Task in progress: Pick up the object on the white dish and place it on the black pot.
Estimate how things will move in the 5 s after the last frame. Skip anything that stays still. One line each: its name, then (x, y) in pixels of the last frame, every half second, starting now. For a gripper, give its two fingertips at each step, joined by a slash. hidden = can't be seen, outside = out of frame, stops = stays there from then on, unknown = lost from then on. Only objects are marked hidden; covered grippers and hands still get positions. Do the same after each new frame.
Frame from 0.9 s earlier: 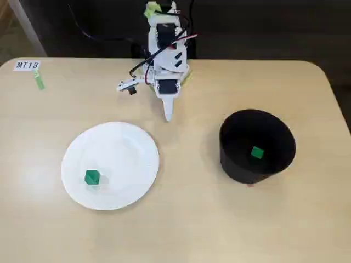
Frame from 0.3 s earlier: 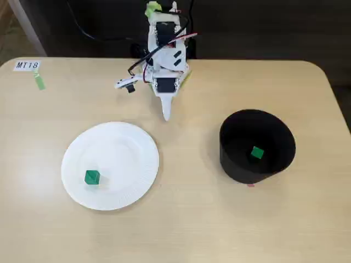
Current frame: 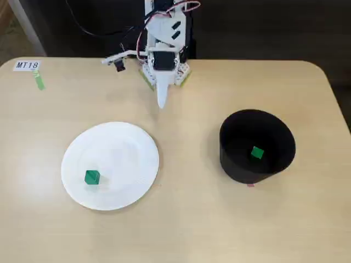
green cube: (92, 177) (92, 177) (92, 177) (92, 177) (93, 177) (93, 176) (107, 162) (129, 139) (156, 123) (199, 135) (243, 147)
white robot gripper: (161, 107)/(161, 105) (124, 112)/(125, 108) (103, 133)/(105, 130) (93, 147)/(97, 142) (91, 161)/(96, 154) (91, 176)/(97, 166) (107, 168)/(111, 158) (132, 146)/(133, 137) (162, 130)/(159, 121) (207, 139)/(199, 131) (253, 149)/(240, 141)

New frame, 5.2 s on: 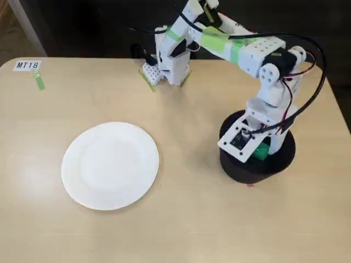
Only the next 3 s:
green cube: (261, 151) (245, 164) (240, 164) stops
white robot gripper: (271, 153)/(256, 145) (267, 148)/(251, 139) (229, 111)/(226, 108) (191, 87)/(190, 84) (178, 113)/(178, 110) (172, 123)/(171, 119) (169, 124)/(168, 121)

